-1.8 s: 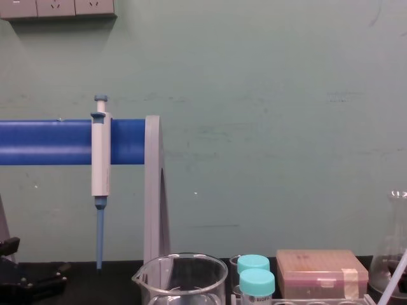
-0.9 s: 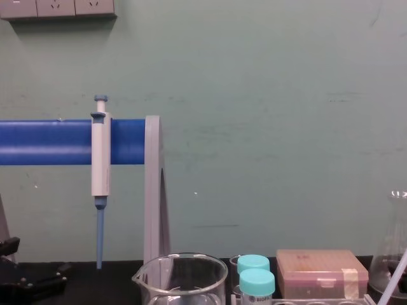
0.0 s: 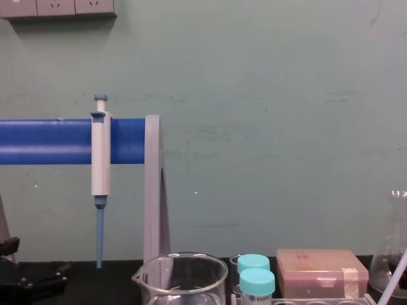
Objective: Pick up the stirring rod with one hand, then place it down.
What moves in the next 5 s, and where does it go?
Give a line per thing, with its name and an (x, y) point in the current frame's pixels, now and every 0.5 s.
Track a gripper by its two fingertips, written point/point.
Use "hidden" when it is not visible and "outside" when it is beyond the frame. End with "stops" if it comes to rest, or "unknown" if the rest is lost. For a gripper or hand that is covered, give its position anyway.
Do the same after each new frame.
right black gripper: outside outside outside outside outside (374, 252)/(395, 250) (373, 251)/(394, 249) (377, 252)/(398, 250) (386, 254)/(403, 252) (390, 251)/(402, 249) (382, 244)/(389, 243)

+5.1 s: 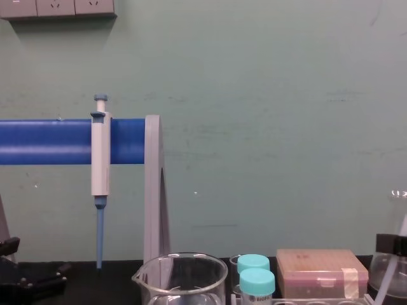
white plastic stirring rod: (380, 299) (379, 265) (374, 207) (358, 176) (353, 164) (355, 164) (360, 166) (364, 168) (365, 169) (366, 170) (367, 173)
right black gripper: (379, 243)/(385, 242) (369, 226)/(375, 222) (364, 168)/(369, 165) (348, 140)/(352, 136) (342, 128)/(347, 125) (344, 129)/(348, 126) (347, 130)/(352, 126) (351, 131)/(355, 127) (352, 131)/(357, 128) (353, 132)/(357, 129) (354, 134)/(358, 130)

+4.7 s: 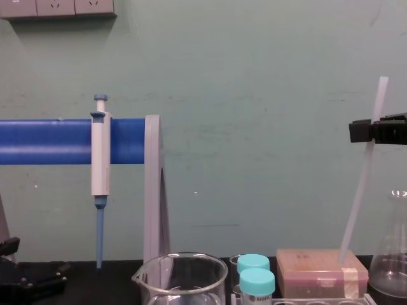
white plastic stirring rod: (366, 171) (367, 175) (372, 185) (388, 215) (383, 237) (375, 255) (370, 268) (368, 277) (367, 286) (366, 289) (357, 290)
right black gripper: (353, 133)/(357, 129) (354, 136)/(359, 131) (359, 144)/(363, 139) (372, 173)/(376, 167) (367, 193)/(371, 187) (357, 210)/(361, 204) (351, 223)/(354, 217) (348, 233)/(352, 227) (345, 243)/(349, 236) (344, 247)/(348, 241) (339, 250)/(348, 238)

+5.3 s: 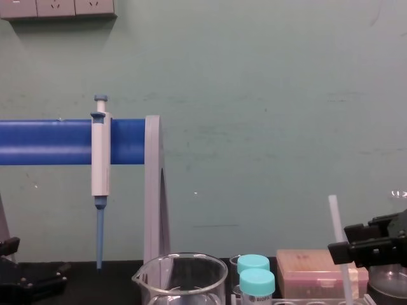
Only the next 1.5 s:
white plastic stirring rod: (348, 292) (352, 296) (349, 300) (349, 300)
right black gripper: (333, 254)/(349, 235) (329, 260)/(355, 230) (329, 249)/(355, 222) outside

